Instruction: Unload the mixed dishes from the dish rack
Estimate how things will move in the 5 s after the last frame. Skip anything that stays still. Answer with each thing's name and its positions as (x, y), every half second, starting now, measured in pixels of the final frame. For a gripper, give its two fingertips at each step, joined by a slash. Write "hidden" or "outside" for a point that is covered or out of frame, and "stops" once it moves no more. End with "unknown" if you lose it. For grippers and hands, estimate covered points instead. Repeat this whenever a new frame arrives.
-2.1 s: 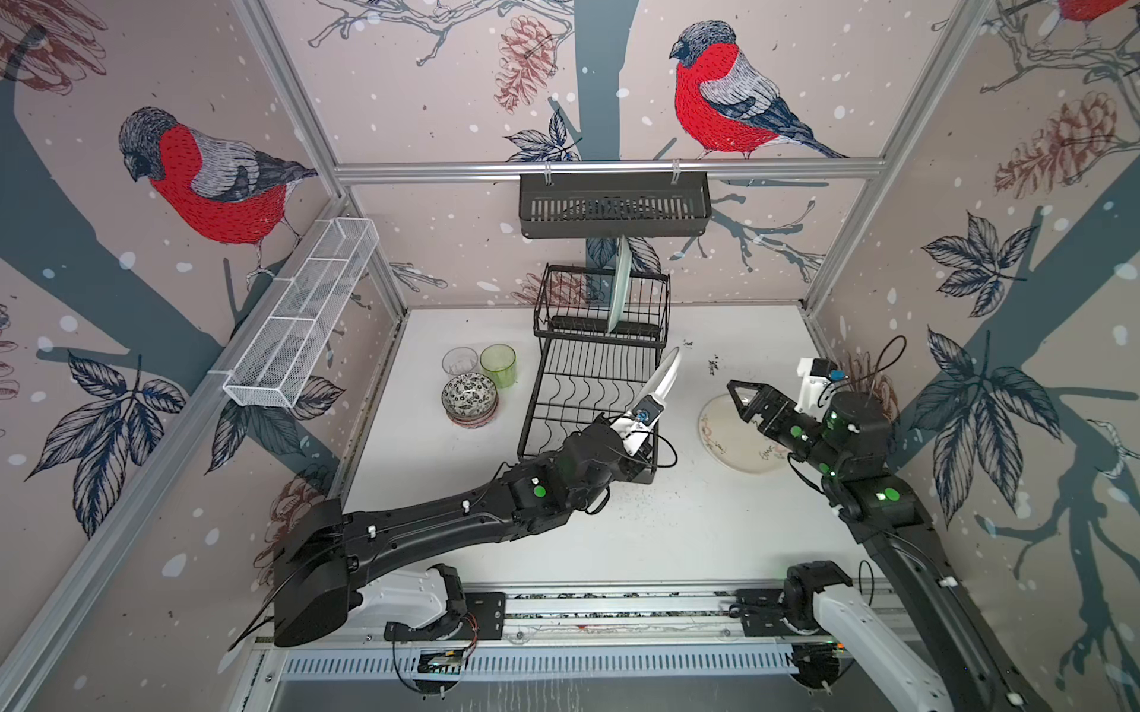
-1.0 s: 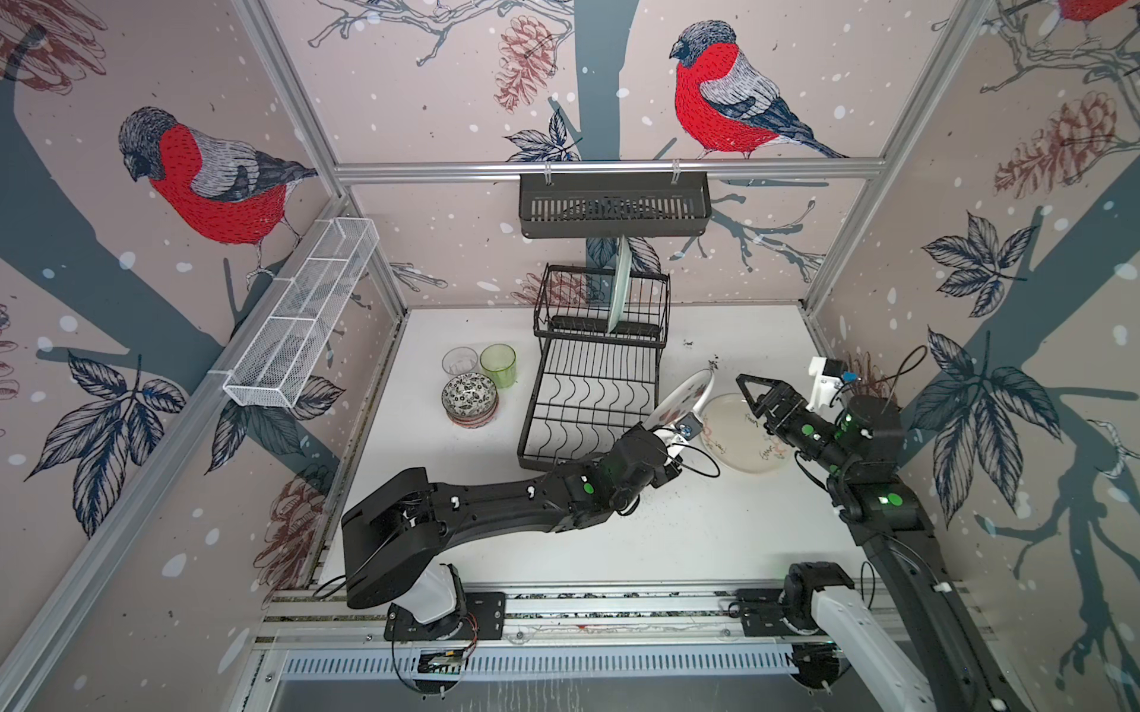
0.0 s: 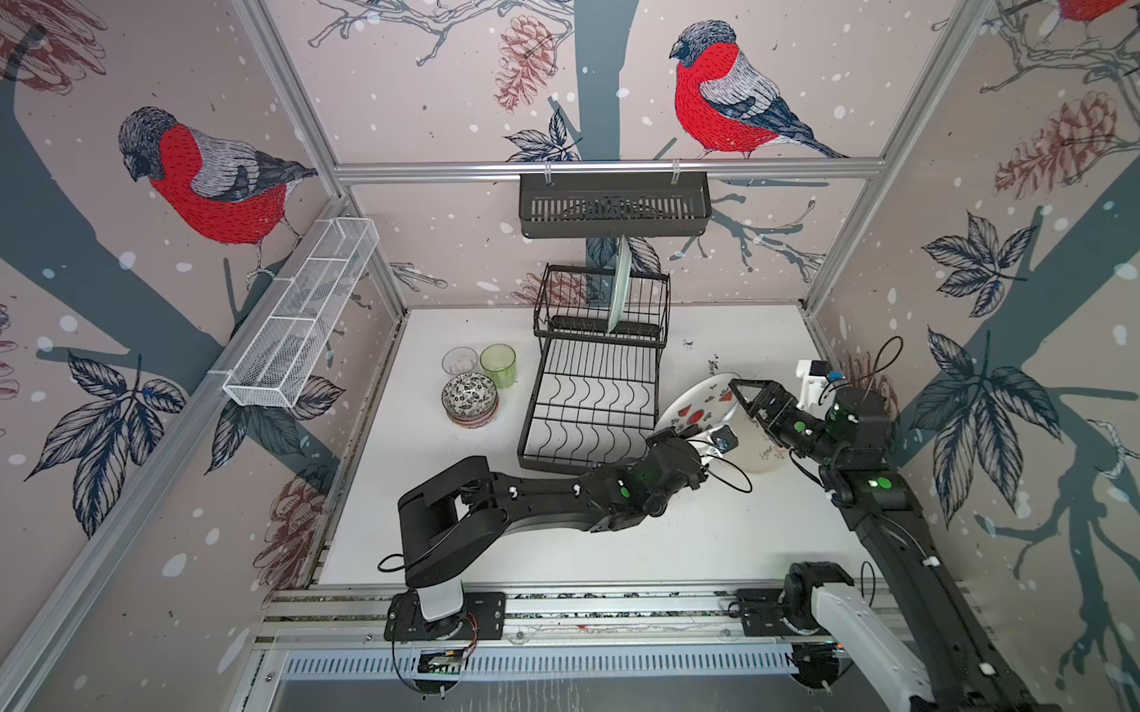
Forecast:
white plate with watermelon pattern: (700, 408) (709, 408) (709, 408) (705, 408) (710, 398) (724, 396) (743, 394) (753, 410) (762, 428) (762, 433) (753, 436)
robot's left gripper: (696, 426)/(701, 433) (707, 426)/(712, 433) (706, 425)/(709, 431) (701, 424)/(703, 433) (699, 400)/(725, 436) (697, 398)/(729, 435) (696, 401)/(729, 439) (689, 393)/(726, 429) (678, 389)/(717, 423) (672, 385)/(712, 418) (667, 387)/(707, 419)
robot's right gripper: (732, 382)/(751, 404) (727, 389)/(743, 408) (729, 399)/(735, 409) (730, 415)/(732, 419) (736, 407)/(738, 411) (748, 404)/(750, 408) (767, 404)/(769, 409) (781, 428)/(784, 433) (781, 443)/(785, 449) (778, 442)/(784, 450) (774, 447)/(786, 464)

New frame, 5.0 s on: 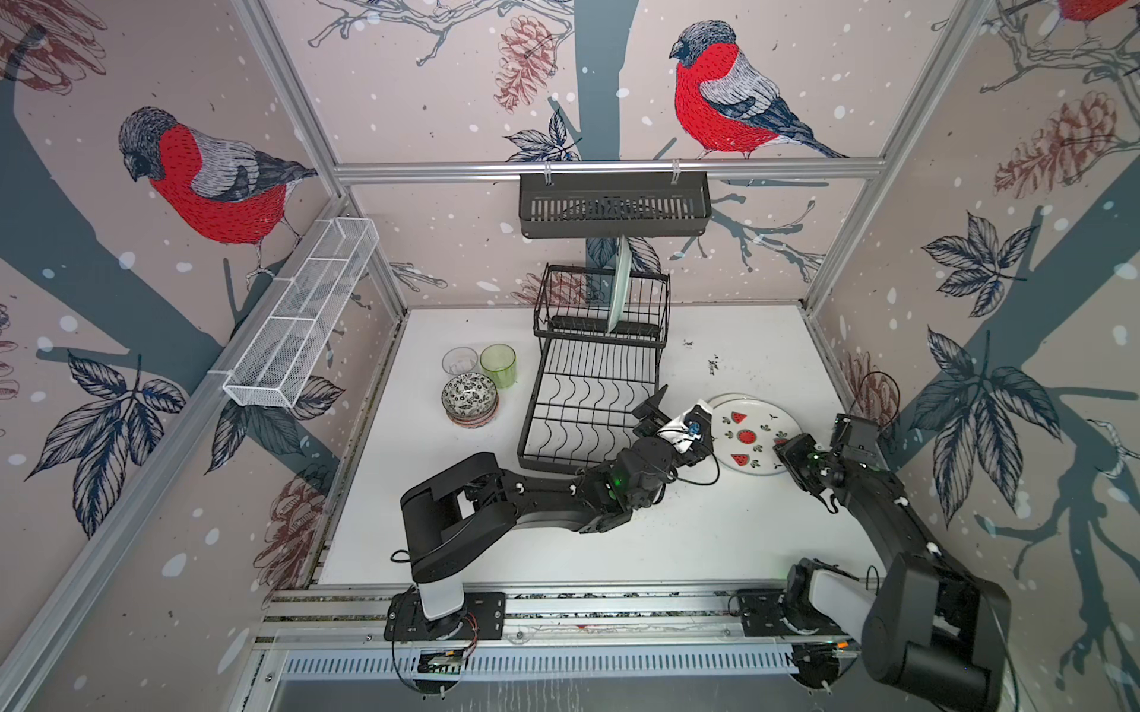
robot's left gripper: (667, 387)/(707, 419) (666, 388)/(707, 420) (673, 385)/(714, 418) (694, 374)/(736, 410) (685, 343)/(734, 375) (627, 309)/(679, 323) (595, 303)/(644, 312) (581, 296)/(625, 302) (600, 285)/(623, 290) (601, 277)/(620, 282) (611, 279)/(623, 283)
robot's right gripper: (774, 447)/(786, 464) (765, 435)/(794, 470) (758, 425)/(793, 455) (762, 403)/(798, 429) (747, 399)/(780, 421) (747, 407)/(781, 427) (749, 409)/(784, 429) (751, 411)/(786, 432) stops

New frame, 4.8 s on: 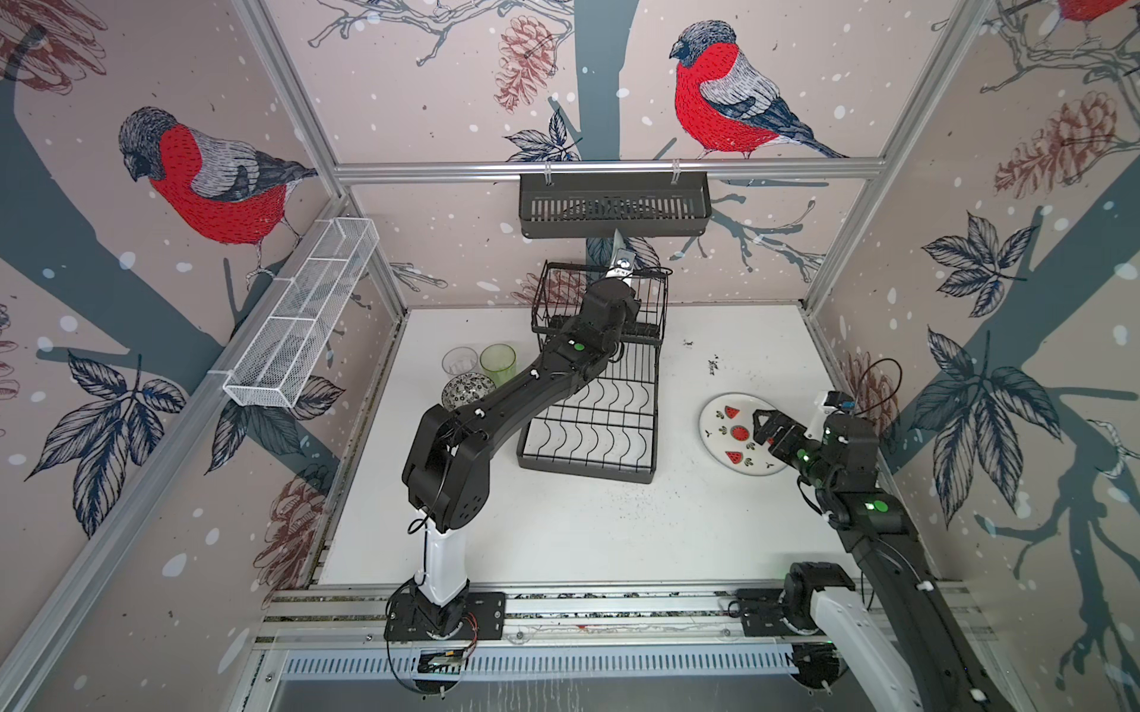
pale green plate with flower: (616, 278) (618, 276) (614, 274) (611, 273) (610, 270) (608, 267) (615, 271) (646, 288) (695, 338) (704, 369) (706, 388)
robot's left gripper: (607, 278)/(622, 282) (613, 279)/(623, 282) (612, 280)/(621, 282) (609, 280)/(618, 282) (607, 280)/(617, 283) (605, 278)/(615, 281) (610, 282)/(619, 285) (644, 307)/(653, 312) (687, 355)/(696, 362) (699, 389)/(707, 396) (711, 408)/(716, 416)
robot's right gripper: (755, 413)/(792, 436) (755, 413)/(792, 436) (755, 413)/(792, 436) (756, 412)/(792, 435) (756, 412)/(793, 435) (756, 412)/(792, 435) (756, 412)/(792, 435) (754, 409)/(789, 433) (757, 407)/(790, 433) (768, 398)/(796, 425) (770, 393)/(792, 420)

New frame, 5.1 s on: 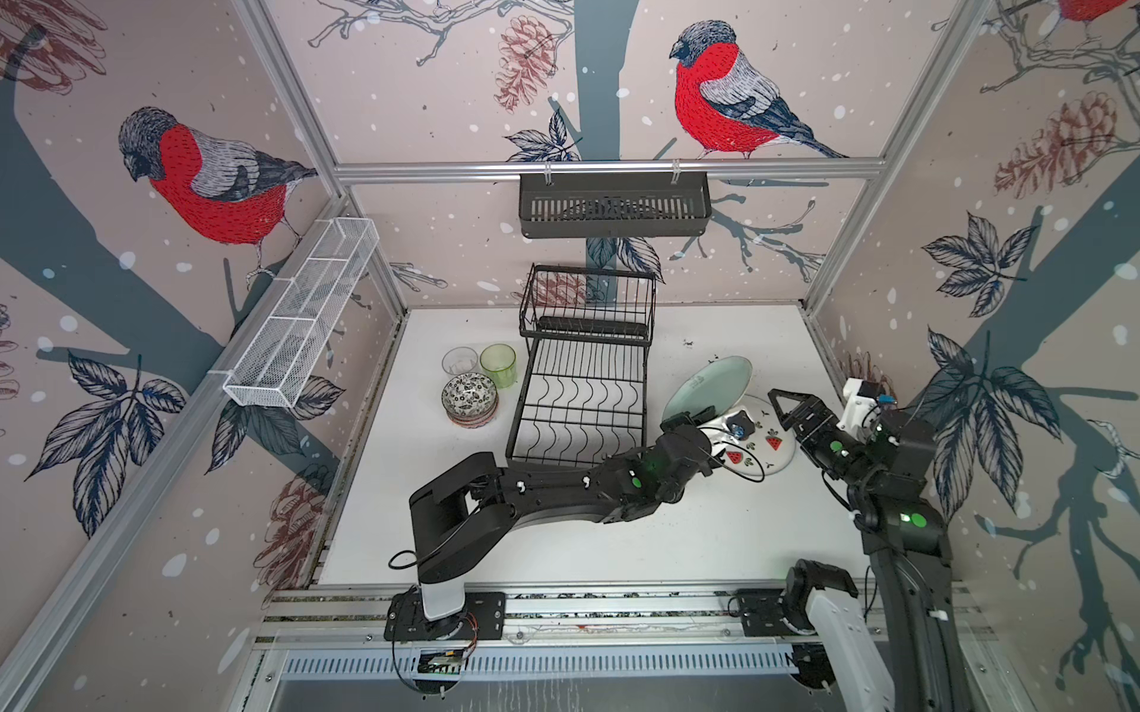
pale green plate with flower: (707, 392) (725, 409) (739, 414) (744, 411) (741, 407) (741, 405) (743, 403) (750, 413) (759, 426) (758, 436) (748, 437)
robot's left gripper: (712, 408)/(718, 415) (727, 426)/(732, 434) (744, 432)/(748, 440) (748, 429)/(752, 436) (743, 428)/(746, 436) (735, 405)/(759, 441) (729, 405)/(758, 442) (723, 408)/(753, 448) (699, 396)/(739, 434) (660, 389)/(706, 422) (633, 395)/(680, 422)
robot's right gripper: (771, 392)/(792, 419) (772, 391)/(791, 418) (769, 398)/(783, 421) (768, 402)/(776, 415) (769, 411)/(772, 418) (769, 414)/(772, 419) (770, 412)/(773, 416) (782, 407)/(785, 412) (788, 429)/(791, 434) (784, 446)/(788, 451) (771, 433)/(795, 467)

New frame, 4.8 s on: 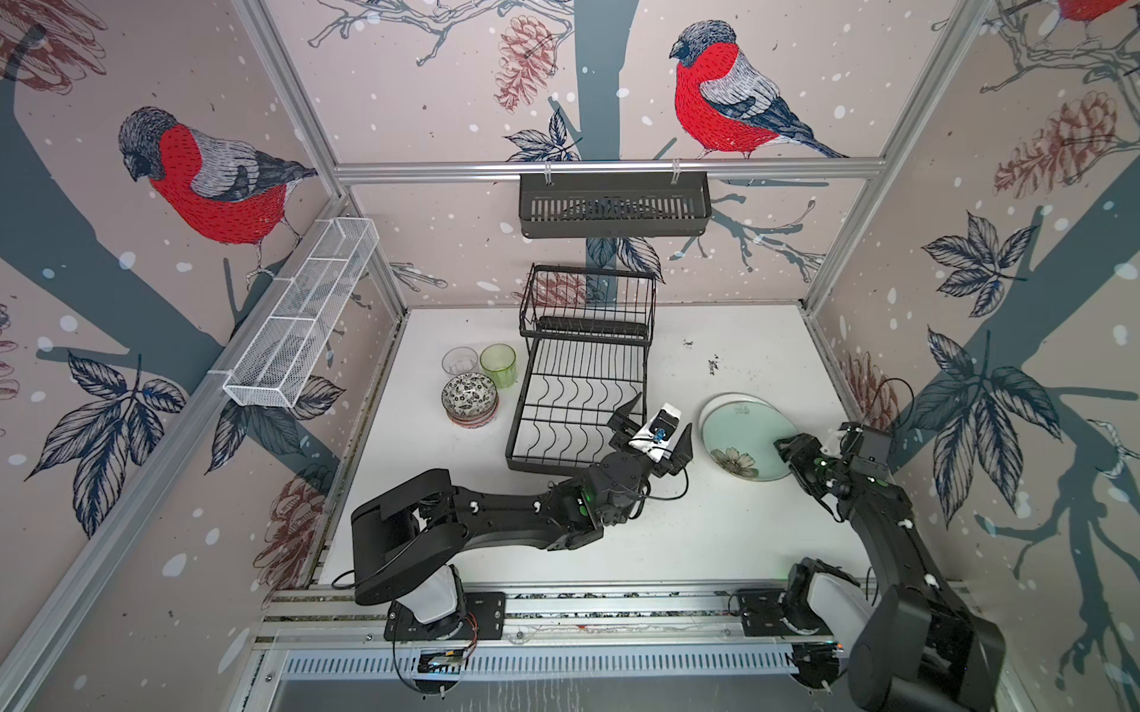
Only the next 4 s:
robot's left gripper: (641, 394)/(688, 423) (621, 393)/(667, 418) (567, 382)/(616, 396) (469, 389)/(521, 385) (444, 408)/(494, 401) (429, 415)/(478, 405) (422, 415)/(469, 403) (426, 412)/(471, 401) (425, 406)/(470, 395)
robot's right gripper: (775, 442)/(789, 462) (768, 427)/(798, 460) (738, 398)/(781, 413) (744, 384)/(793, 396) (765, 395)/(815, 411) (772, 396)/(821, 415) (778, 397)/(827, 418) (788, 401)/(836, 424) (784, 392)/(830, 413)

